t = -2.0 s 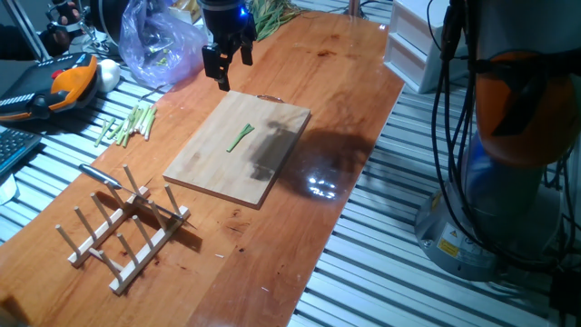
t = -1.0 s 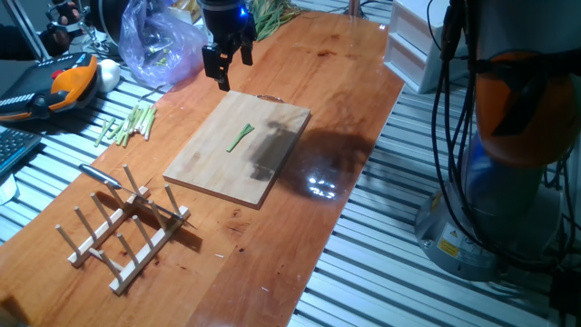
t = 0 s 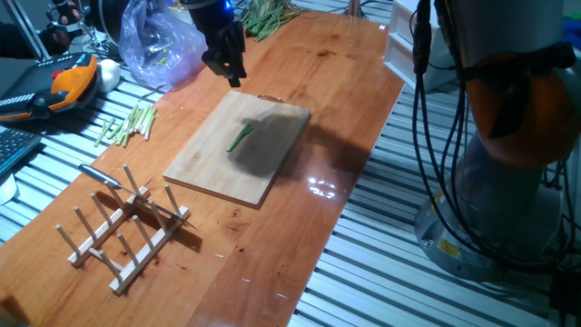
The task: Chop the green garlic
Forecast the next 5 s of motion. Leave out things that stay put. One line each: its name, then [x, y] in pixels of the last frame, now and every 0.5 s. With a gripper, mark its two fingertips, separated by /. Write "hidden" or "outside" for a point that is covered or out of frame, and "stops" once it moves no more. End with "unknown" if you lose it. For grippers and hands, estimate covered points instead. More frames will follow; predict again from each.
gripper: [235, 85]/[241, 77] [238, 81]/[238, 81] [238, 81]/[238, 81] [237, 82]/[237, 82] [235, 82]/[235, 82] [197, 74]/[197, 74] [186, 97]/[186, 97] [172, 120]/[172, 120] [154, 137]/[154, 137] [134, 156]/[134, 156] [113, 178]/[124, 169]

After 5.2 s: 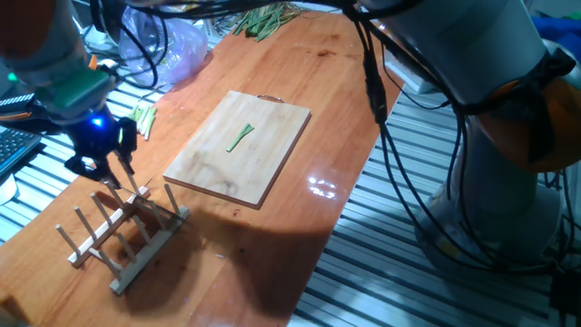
steel cleaver: [136, 196] [136, 196] [136, 196] [137, 196] [139, 196] [142, 193] [143, 175] [153, 156] [166, 146] stops
gripper: [115, 179]/[127, 168] [109, 194]/[129, 178] [114, 199]/[134, 183] [124, 203]/[140, 187] [137, 197]/[142, 191] [134, 191]/[135, 190] [134, 172]/[135, 171] [143, 148]/[144, 147] [159, 138]/[159, 137] [164, 140]/[165, 140] [163, 141]/[164, 140]

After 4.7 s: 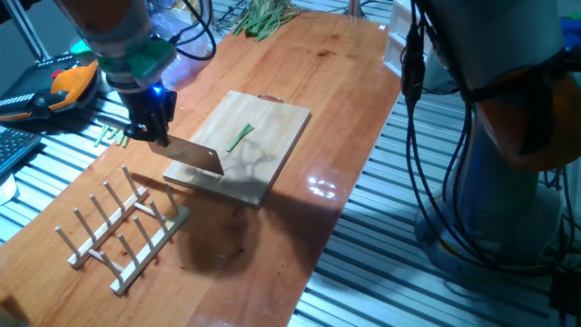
steel cleaver: [169, 148] [171, 147] [175, 140] [190, 132] [208, 119] [221, 104] [214, 113] [219, 120] [224, 116] stops
gripper: [163, 141]/[163, 140] [163, 142]/[164, 141] [163, 141]/[164, 140] [178, 127]/[179, 126] [198, 121]/[198, 120] [213, 108]/[214, 107] [208, 107]/[209, 106] [211, 120]/[211, 119] [216, 115]/[216, 115] stops

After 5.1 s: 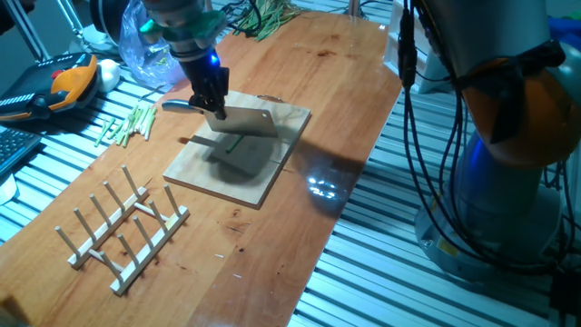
steel cleaver: [228, 118] [231, 124] [232, 129] [234, 134] [232, 136] [225, 138] [227, 135] [230, 136] [225, 136] [223, 129] [231, 129]
gripper: [220, 117]/[220, 116] [224, 124]/[225, 123] [228, 134]/[228, 133] [230, 134]/[230, 133] [228, 135]/[228, 134] [220, 137]/[221, 136] [221, 134]/[221, 133] [225, 135]/[225, 134] [220, 136]/[221, 136] [218, 130]/[219, 130] [225, 130]/[225, 129]

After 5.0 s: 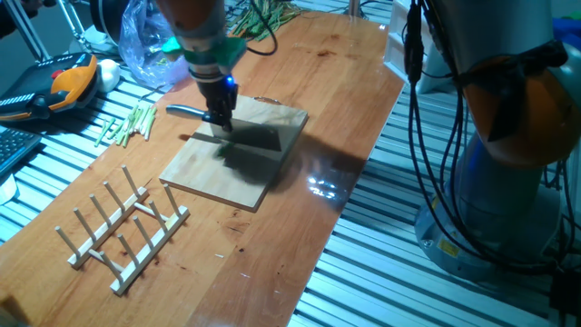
steel cleaver: [231, 129] [230, 131] [228, 129] [228, 126] [229, 127] [229, 127] [228, 126] [227, 126] [226, 126] [222, 125] [220, 122]
green garlic stalk: [233, 140] [232, 139] [231, 139] [231, 138] [231, 138] [231, 138] [230, 138] [228, 138] [227, 138] [224, 138] [222, 139]
gripper: [225, 130]/[225, 129] [226, 133]/[227, 133] [217, 132]/[217, 131] [220, 127]/[221, 127] [223, 129]/[223, 128] [223, 131]/[224, 131] [215, 131]/[216, 131] [214, 125]/[215, 125] [221, 129]/[222, 128] [216, 131]/[217, 130] [212, 126]/[212, 125]

